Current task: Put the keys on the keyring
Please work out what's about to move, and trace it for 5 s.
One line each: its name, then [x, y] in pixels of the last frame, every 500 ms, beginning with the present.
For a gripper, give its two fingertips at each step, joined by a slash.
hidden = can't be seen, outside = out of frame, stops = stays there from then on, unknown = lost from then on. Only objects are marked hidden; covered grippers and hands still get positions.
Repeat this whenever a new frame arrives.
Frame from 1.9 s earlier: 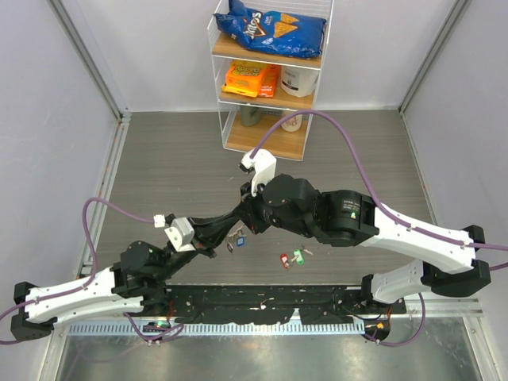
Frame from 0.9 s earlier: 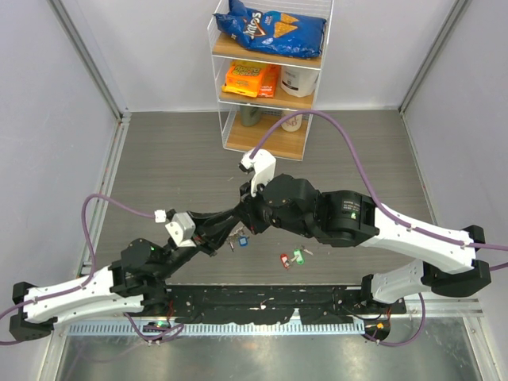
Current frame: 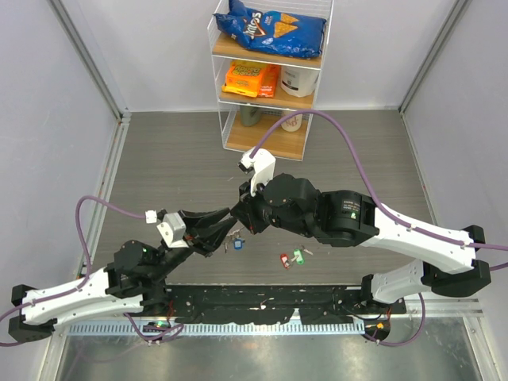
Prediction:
key with green tag: [301, 255] [301, 255] [301, 255] [301, 255] [301, 255] [301, 255] [301, 255] [300, 255] [300, 255] [295, 248] [288, 238]
robot's left gripper: [231, 210]/[237, 217] [235, 215]/[235, 215] [236, 213]/[236, 213] [233, 212]/[233, 212] [229, 211]/[229, 211] [228, 212]/[228, 212] [227, 214]/[227, 214] [226, 216]/[226, 216] [226, 216]/[226, 216] [227, 217]/[227, 217] [230, 219]/[230, 219]
robot's right gripper: [233, 211]/[234, 211] [233, 212]/[234, 211] [233, 214]/[237, 211] [246, 213]/[258, 205] [282, 235]/[296, 228] [288, 246]/[302, 242] [291, 241]/[302, 241] [292, 242]/[300, 242] [295, 245]/[300, 245] [298, 241]/[298, 241] [294, 220]/[294, 219]

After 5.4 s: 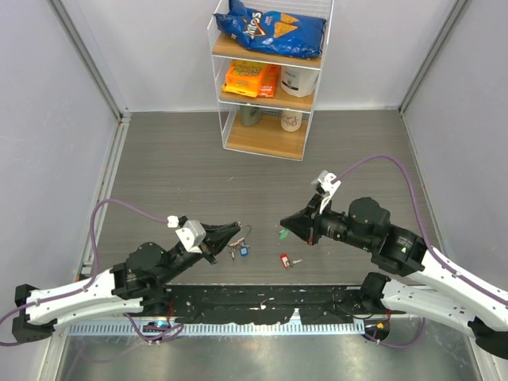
metal keyring: [244, 233] [249, 233] [248, 227] [245, 224] stops
key with blue tag: [244, 249] [247, 251] [249, 245] [247, 241] [248, 240] [248, 240] [249, 239] [249, 238] [247, 234] [247, 235] [248, 238]
key with black tag: [233, 252] [235, 253] [237, 247] [235, 244] stops
key with green tag: [283, 231] [265, 236] [258, 234] [251, 230] [247, 227] [247, 224] [245, 222] stops
robot's left gripper: [239, 225]/[239, 225] [244, 226]/[244, 226] [242, 220]/[242, 220] [240, 218]/[240, 218] [239, 217]/[239, 217] [240, 217]/[240, 217] [240, 216]/[240, 216] [240, 215]/[240, 215] [237, 210]/[237, 210] [238, 211]/[238, 211] [241, 216]/[241, 216]
robot's right gripper: [282, 221]/[282, 221] [263, 227]/[263, 227] [254, 227]/[254, 227] [249, 218]/[249, 218] [246, 212]/[246, 212] [243, 211]/[243, 211] [241, 210]/[241, 210] stops

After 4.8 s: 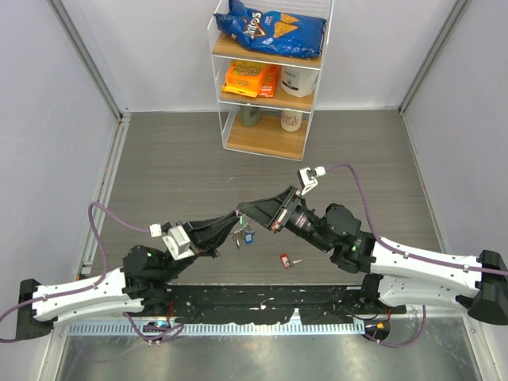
metal keyring: [243, 219] [244, 222] [251, 221] [251, 219] [248, 217] [254, 215] [271, 222] [278, 226] stops
key with blue tag: [248, 237] [249, 240] [255, 240] [251, 236] [250, 237] [254, 241] hidden [269, 234] stops
key with black tag: [237, 240] [237, 243] [244, 246] [241, 239] [239, 239] [243, 241] [258, 246] [265, 251] stops
key with green tag: [242, 218] [246, 221] [248, 222] [260, 225] [270, 235] [267, 237] hidden [273, 225] stops
robot's left gripper: [239, 213]/[239, 213] [242, 218]/[243, 219] [246, 220]/[250, 228] [244, 218]/[245, 218] [246, 219]/[246, 219] [251, 210]/[251, 210] [270, 216]/[271, 216] [246, 200]/[272, 213] [230, 204]/[256, 215] [220, 208]/[245, 221] [215, 216]/[239, 230]
robot's right gripper: [239, 206]/[239, 206] [242, 208]/[242, 208] [246, 207]/[246, 207] [258, 208]/[258, 208] [285, 212]/[287, 213] [290, 223]/[298, 223] [300, 228]/[308, 228] [302, 231]/[311, 230] [289, 239]/[301, 237] [276, 235]/[287, 234] [272, 240]/[279, 240]

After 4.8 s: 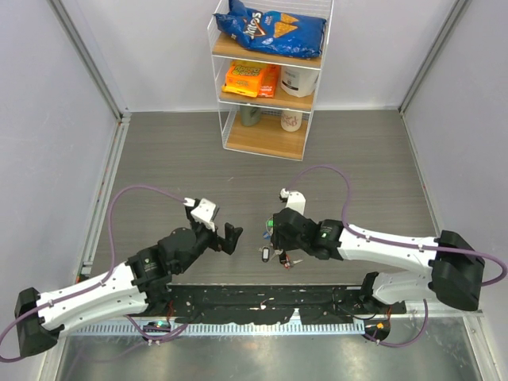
metal keyring: [277, 225] [277, 225] [277, 225] [278, 225] [278, 225] [277, 225] [270, 225] [271, 231] [267, 228] [263, 227] [261, 226]
key with blue tag: [268, 235] [268, 235] [268, 235] [268, 235] [269, 235] [271, 234] [280, 230] hidden [271, 241] [267, 245] [266, 247]
key with black tag: [266, 252] [266, 252] [266, 252] [266, 252] [266, 252] [267, 250] [274, 245] [276, 246] [266, 241] [260, 247] [259, 249]
key with green tag: [273, 225] [273, 225] [273, 225] [273, 225] [273, 225] [274, 225] hidden hidden [271, 243] [266, 247] [264, 248]
robot's left gripper: [216, 213]/[241, 227] [214, 216]/[239, 230] [213, 216]/[237, 230] [212, 216]/[237, 229] [212, 216]/[237, 229] [214, 217]/[238, 231] [230, 222]/[248, 244] [246, 219]/[259, 248] [257, 216]/[267, 247] [261, 217]/[271, 241] [265, 226]/[265, 227]
robot's right gripper: [273, 240]/[282, 239] [272, 239]/[278, 239] [278, 241]/[282, 242] [277, 241]/[281, 241] [279, 242]/[282, 243] [283, 237]/[283, 237] [278, 223]/[279, 223] [278, 230]/[279, 230] [274, 227]/[275, 226] [268, 229]/[268, 228] [267, 231]/[269, 229]

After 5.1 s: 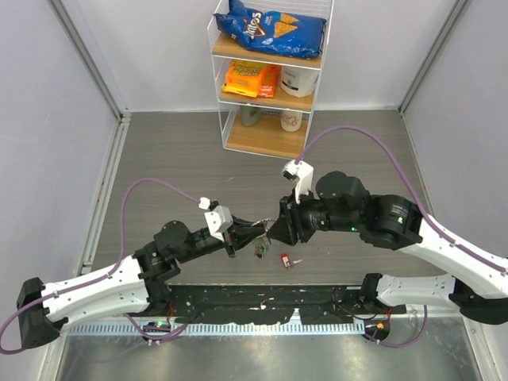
key with black tag: [259, 249] [258, 246] [258, 243] [256, 242] stops
robot's right gripper: [269, 233]/[275, 227] [271, 233]/[279, 225] [262, 236]/[269, 229] [255, 231]/[263, 224] [254, 229]/[263, 222] [256, 224]/[265, 218] [253, 233]/[261, 226] [258, 228]/[263, 224] [259, 226]/[262, 224] [262, 224]/[262, 224] [259, 220]/[259, 219]

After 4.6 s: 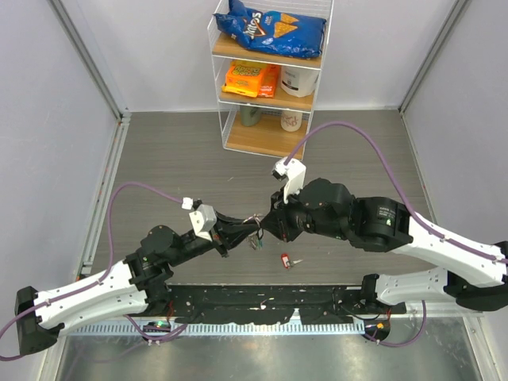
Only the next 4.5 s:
metal keyring: [252, 223] [252, 223] [252, 225] [252, 225] [252, 225] [252, 226] [250, 229] [248, 237] [249, 244] [251, 251]
key with blue tag: [260, 243] [259, 242] [260, 246] [262, 248] [261, 248] [261, 247] [258, 244] hidden [257, 257] [258, 262]
key with black tag: [253, 242] [252, 241] [253, 244] [254, 246] [254, 246] [254, 246] [252, 244] hidden [253, 256] [252, 262]
key with green tag: [259, 242] [258, 241] [259, 244] [259, 246] [259, 247] [258, 247] [256, 245] [257, 249] [258, 258] [260, 263]
robot's left gripper: [257, 223]/[257, 224] [257, 224]/[257, 225] [257, 225]/[258, 226] [257, 225]/[258, 226] [257, 225]/[257, 226] [257, 226]/[257, 227] [256, 226]/[257, 228] [251, 222]/[259, 242] [249, 225]/[256, 246] [247, 229]/[255, 250]
robot's right gripper: [262, 223]/[263, 221] [258, 221]/[258, 220] [252, 224]/[257, 220] [250, 226]/[256, 222] [250, 229]/[256, 224] [253, 226]/[255, 224] [255, 225]/[255, 225] [257, 238]/[257, 238] [258, 242]/[258, 241] [258, 253]/[258, 252]

